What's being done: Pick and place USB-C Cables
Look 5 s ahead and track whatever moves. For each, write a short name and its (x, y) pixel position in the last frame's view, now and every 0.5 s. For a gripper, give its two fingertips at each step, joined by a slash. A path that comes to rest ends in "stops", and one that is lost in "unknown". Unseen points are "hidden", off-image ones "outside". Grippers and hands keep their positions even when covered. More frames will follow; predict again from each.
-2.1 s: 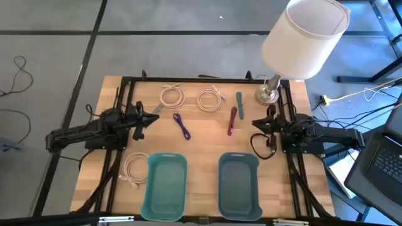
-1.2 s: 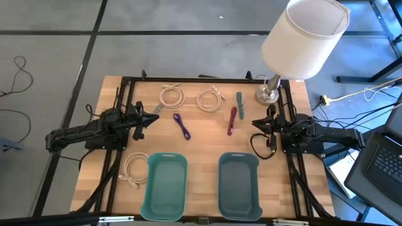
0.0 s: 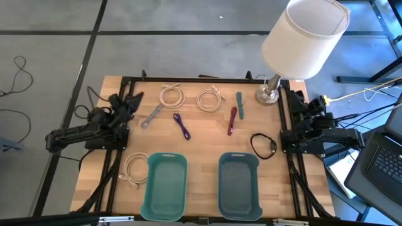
black coiled cable: (263, 146) (263, 146) (263, 146) (263, 146) (263, 146) (263, 146) (260, 146) (260, 143) (259, 135) (252, 145) (243, 171)
robot's left gripper: (143, 93)/(143, 93) (124, 85)/(124, 85) (116, 79)/(116, 79) (129, 85)/(129, 85) stops
robot's right gripper: (292, 92)/(292, 90) (281, 100)/(280, 98) (259, 123)/(260, 121) (265, 138)/(266, 136) (263, 139)/(264, 138) (261, 138)/(265, 133) (260, 136)/(263, 132) (262, 131)/(263, 130) (263, 122)/(264, 121) (244, 128)/(245, 127) (242, 168)/(242, 167)

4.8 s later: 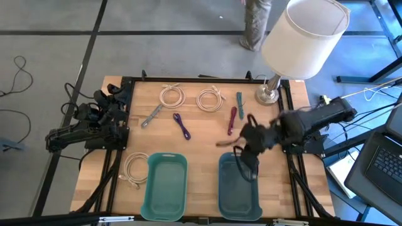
black coiled cable: (246, 165) (239, 181) (235, 189) (235, 187) stops
robot's left gripper: (131, 84)/(131, 84) (131, 83)/(131, 83) (134, 87)/(134, 87) (139, 92)/(139, 93) (141, 97)/(141, 97) (132, 116)/(132, 116) (128, 139)/(128, 139) (134, 148)/(134, 150) (137, 152)/(138, 157) (141, 149)/(142, 156) (140, 151)/(141, 156)
robot's right gripper: (242, 154)/(242, 153) (240, 180)/(241, 179) (234, 174)/(234, 173) (237, 174)/(238, 172) (241, 163)/(248, 156) (237, 135)/(242, 131) (246, 121)/(250, 117) (245, 124)/(249, 120) (245, 127)/(249, 123) stops

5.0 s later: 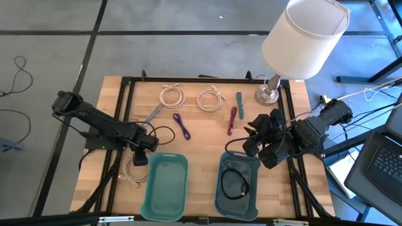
white coiled cable: (135, 169) (132, 166) (142, 151) (161, 144) (172, 135) (182, 126) (192, 116) (192, 112) (218, 107) (235, 133) (240, 168)
robot's left gripper: (140, 151)/(141, 156) (133, 152)/(133, 152) (130, 135)/(130, 135) (163, 120)/(163, 120) (189, 120)/(189, 120) (195, 112)/(195, 113) (196, 98)/(196, 98) (196, 95)/(196, 96) (195, 95)/(193, 100) (178, 95)/(176, 101) (176, 83)/(176, 90)
robot's right gripper: (244, 128)/(248, 124) (244, 128)/(248, 124) (245, 128)/(248, 124) (242, 128)/(246, 125) (225, 133)/(227, 128) (208, 140)/(211, 127) (193, 144)/(194, 129) (185, 135)/(187, 126) (200, 126)/(201, 122) (231, 152)/(232, 149) (234, 186)/(236, 184)

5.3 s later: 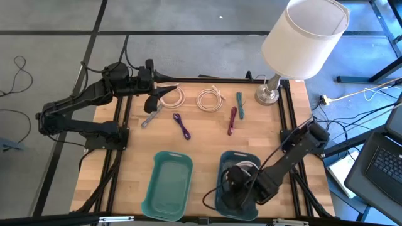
white coiled cable: (244, 176) (240, 181) (238, 184) stops
robot's left gripper: (175, 80)/(176, 87) (175, 80)/(176, 87) (175, 80)/(176, 87) (165, 96)/(167, 101) (159, 105)/(160, 110) (170, 108)/(170, 113) (175, 102)/(175, 107) (173, 101)/(174, 105) (173, 100)/(173, 100) (177, 82)/(177, 82) (181, 85)/(184, 87)
robot's right gripper: (232, 189)/(234, 187) (231, 189)/(233, 187) (226, 185)/(235, 178) (221, 148)/(226, 142) (218, 128)/(222, 122) (217, 128)/(221, 122) (217, 128)/(221, 122) (216, 128)/(220, 122) (215, 128)/(219, 122) (214, 127)/(218, 121) (212, 133)/(215, 127)

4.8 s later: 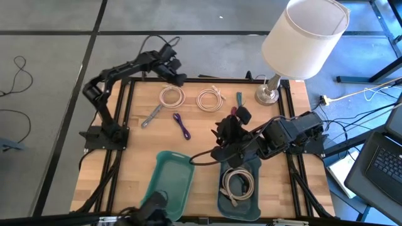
green plastic bin: (168, 186) (168, 186) (168, 186) (168, 186) (168, 186) (168, 186) (168, 186) (168, 183) (174, 174) (180, 164) (180, 164)
robot's left gripper: (183, 85)/(183, 86) (176, 82)/(183, 84) (178, 93)/(185, 95) (176, 97)/(183, 102) (152, 97)/(158, 104) (140, 101)/(142, 104) (164, 160)/(164, 160) (170, 161)/(170, 161) (175, 145)/(175, 145) (175, 149)/(175, 149) (176, 100)/(176, 100)
robot's right gripper: (212, 129)/(216, 123) (212, 133)/(215, 127) (214, 139)/(217, 132) (218, 136)/(221, 130) (194, 151)/(195, 145) (186, 159)/(186, 158) (194, 147)/(194, 147) (198, 137)/(198, 136) (200, 141)/(200, 141) stops

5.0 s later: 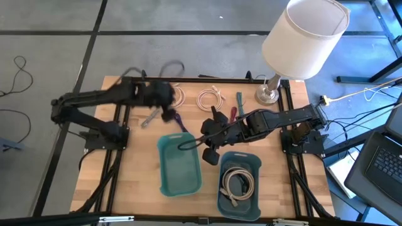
white coiled cable: (172, 96) (172, 96) (172, 96) (172, 96) (171, 97) hidden (163, 68) (171, 81) (180, 87) (192, 90) (198, 91)
robot's left gripper: (176, 100)/(176, 100) (177, 90)/(178, 91) (177, 91)/(182, 97) (174, 98)/(179, 104) (175, 104)/(180, 109) (169, 96)/(170, 97) (166, 82)/(166, 83) (170, 97)/(169, 98) (174, 103)/(173, 104) (185, 108)/(184, 109) (189, 108)/(187, 109)
robot's right gripper: (199, 140)/(199, 139) (195, 141)/(195, 141) (195, 143)/(196, 142) (196, 143)/(196, 142) (197, 144)/(198, 143) (201, 146)/(202, 145) (203, 141)/(203, 140) (192, 133)/(192, 133) (186, 117)/(189, 105) (182, 116)/(184, 104) (183, 112)/(183, 110)

